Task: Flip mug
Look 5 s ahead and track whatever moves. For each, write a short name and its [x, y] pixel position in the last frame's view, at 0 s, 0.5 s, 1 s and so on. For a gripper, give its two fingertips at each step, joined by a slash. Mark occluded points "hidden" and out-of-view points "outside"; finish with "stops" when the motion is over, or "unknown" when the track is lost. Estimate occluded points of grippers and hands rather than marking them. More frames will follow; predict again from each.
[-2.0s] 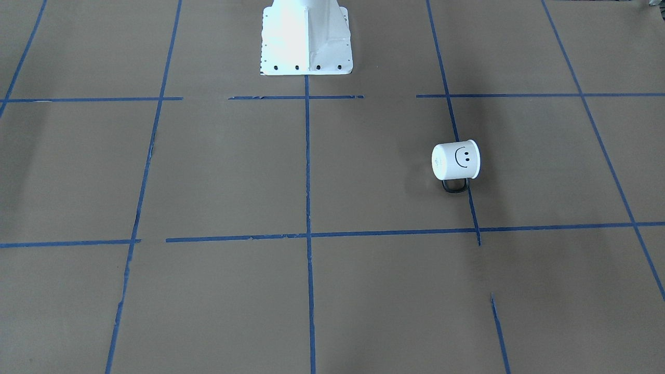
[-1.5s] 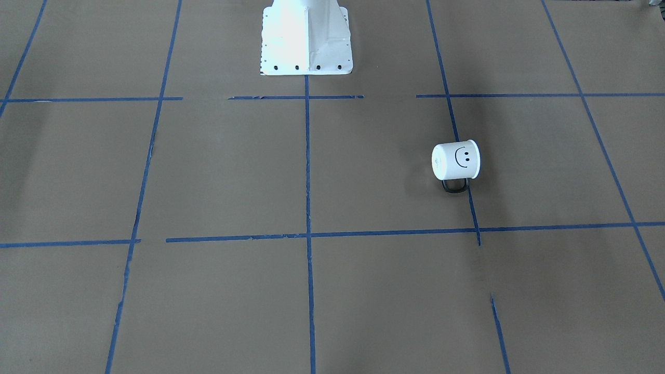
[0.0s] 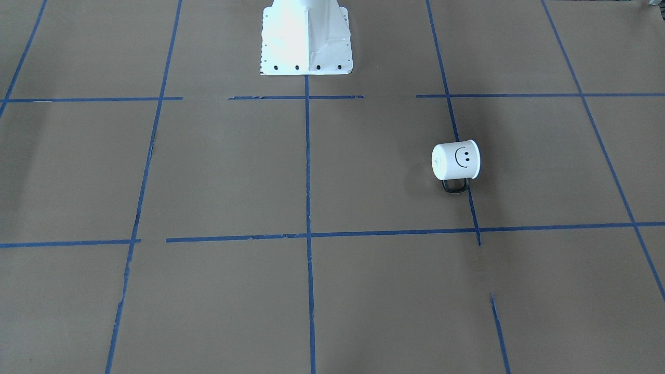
white smiley mug: [456, 163] [456, 163] [456, 163] [456, 163] [456, 163] [456, 163] [448, 160] [437, 155] [425, 152] [394, 159] [368, 158]
robot's left gripper: outside outside/[649, 157] [604, 165]/[576, 151] [546, 156]/[528, 138] [494, 165]/[479, 148] [467, 162]/[456, 148] [452, 157]/[448, 150] [443, 146]/[443, 145] [417, 145]/[416, 144] [362, 160]/[360, 160] [327, 160]/[325, 161]

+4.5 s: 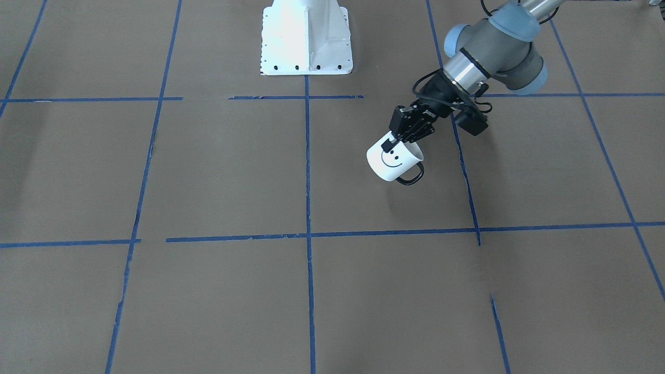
white smiley mug: [395, 159] [368, 158] [342, 156] [316, 155] [316, 151] [317, 147] [314, 143] stops
robot's left gripper: [363, 160]/[361, 160] [328, 161]/[326, 161] [304, 168]/[302, 169] [300, 161]/[298, 162] [302, 156]/[300, 157] [300, 155]/[299, 156] [298, 152]/[297, 153] [298, 150]/[295, 151] [310, 136]/[281, 143] [346, 119]/[305, 120] [443, 149]/[400, 137]

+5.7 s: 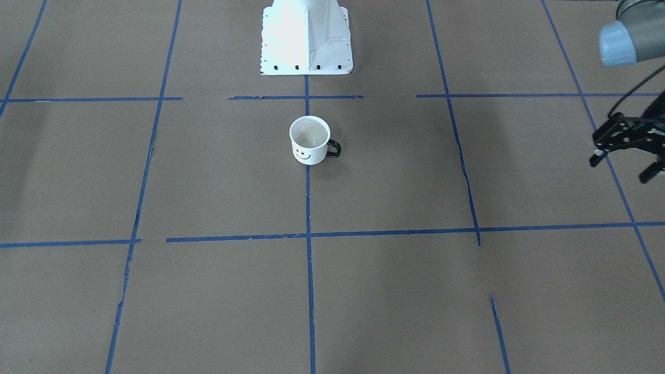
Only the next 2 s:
robot's left gripper: [644, 178]/[598, 164] outside outside outside outside

